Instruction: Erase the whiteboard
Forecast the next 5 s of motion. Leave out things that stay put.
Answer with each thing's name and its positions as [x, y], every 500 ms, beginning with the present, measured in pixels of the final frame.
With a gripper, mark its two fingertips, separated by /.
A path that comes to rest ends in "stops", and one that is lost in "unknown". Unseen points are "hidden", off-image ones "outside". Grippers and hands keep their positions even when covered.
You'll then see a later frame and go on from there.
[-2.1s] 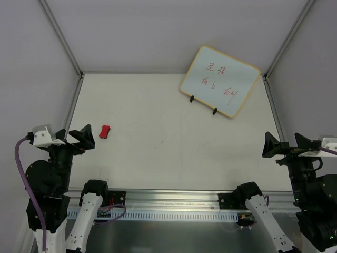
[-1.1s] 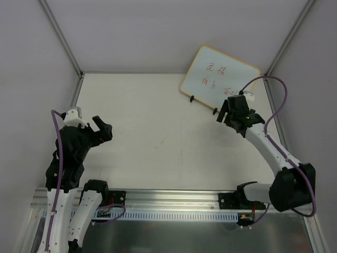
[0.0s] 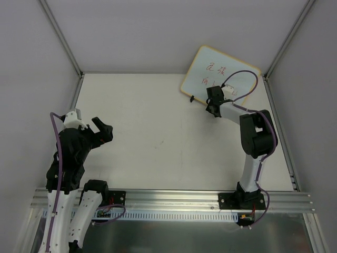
yellow-framed whiteboard: [220, 81] [218, 82] [200, 94] [174, 118] [173, 123] stops
red eraser: [105, 132] [105, 132] [105, 132] [105, 132] [105, 132] [105, 132] [105, 132] [106, 132] [106, 132] [106, 132] [112, 128]
robot's left gripper: [92, 132]/[111, 126] [93, 132]/[111, 126] [95, 132]/[114, 125] [94, 133]/[112, 125] [92, 133]/[109, 127] [101, 131]/[112, 128] [104, 134]/[113, 131] [102, 132]/[111, 128] [104, 131]/[109, 129] [103, 133]/[110, 130] [106, 131]/[108, 130]
robot's right gripper: [213, 109]/[219, 112] [215, 111]/[217, 111] [200, 127]/[202, 127] [189, 147]/[191, 147] [191, 150]/[192, 150] stops

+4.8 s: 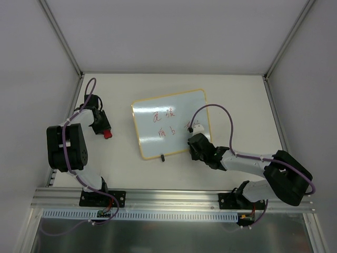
red eraser: [106, 132] [120, 122] [134, 119] [141, 117] [145, 115] [149, 115] [153, 115] hidden hidden hidden hidden
robot's left gripper: [105, 132]/[109, 130] [113, 122]/[115, 121] [131, 119]/[134, 120] [139, 114]/[142, 116] [143, 115]/[145, 116] [147, 112]/[150, 114] [152, 113]/[154, 114] [155, 118]/[157, 119] [163, 129]/[165, 130] [155, 117]/[158, 118] [166, 113]/[169, 114]
robot's right gripper: [191, 151]/[193, 151] [191, 152]/[193, 151] [191, 154]/[195, 152] [195, 146]/[210, 141] [212, 134]/[222, 133] [207, 133]/[214, 131] [207, 132]/[211, 131] [208, 133]/[210, 132] [209, 138]/[210, 137] stops

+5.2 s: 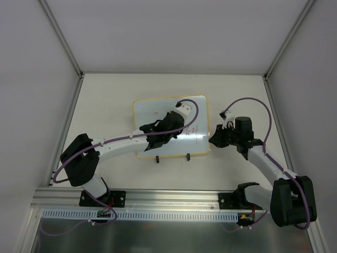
robot's left gripper: [174, 124]/[176, 125] [168, 124]/[170, 126] [154, 110]/[157, 112] [149, 110]/[152, 111] [149, 111]/[152, 112] [150, 110]/[153, 111] [154, 117]/[157, 118] [161, 126]/[163, 128] [161, 107]/[163, 109] [173, 123]/[175, 125] [165, 112]/[167, 114]
robot's right gripper: [210, 140]/[210, 140] [213, 137]/[219, 136] [195, 154]/[206, 150] [187, 159]/[196, 155] [187, 156]/[190, 155] stops

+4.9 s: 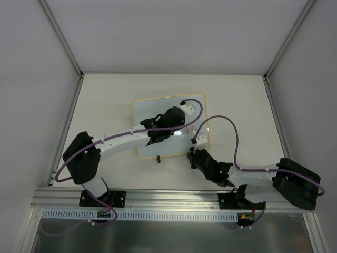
robot's left gripper: [170, 120]/[172, 122] [154, 104]/[156, 106] [153, 112]/[155, 113] [167, 110]/[169, 112] [175, 122]/[177, 124] [163, 107]/[165, 109] [159, 130]/[161, 132] [163, 137]/[166, 138] [146, 125]/[149, 125] [165, 140]/[168, 141] [162, 126]/[165, 128]

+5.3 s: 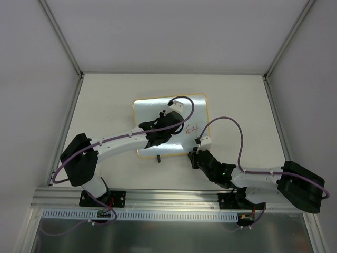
robot's left gripper: [164, 125]/[166, 126] [178, 142]/[180, 143] [166, 130]/[169, 132] [167, 128]/[169, 130] [166, 129]/[168, 130] [164, 129]/[167, 130] [164, 129]/[167, 130] [164, 129]/[167, 130] [166, 128]/[168, 129] [190, 134]/[192, 136] [186, 127]/[189, 129]
robot's right gripper: [190, 155]/[191, 155] [191, 155]/[192, 155] [191, 155]/[191, 155] [187, 155]/[188, 155] [191, 153]/[201, 150] [210, 127]/[221, 126] [207, 113]/[214, 111] [205, 117]/[208, 115] stops

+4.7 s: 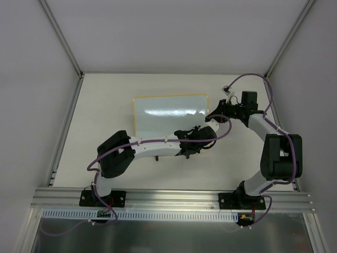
robot's left gripper: [195, 140]/[197, 142] [183, 121]/[185, 122] [196, 128]/[199, 130] [193, 141]/[195, 143] [175, 111]/[177, 112] [186, 119]/[188, 120] [194, 133]/[196, 135] [189, 143]/[191, 145] [186, 119]/[188, 121] [191, 117]/[193, 119] [194, 137]/[195, 139]

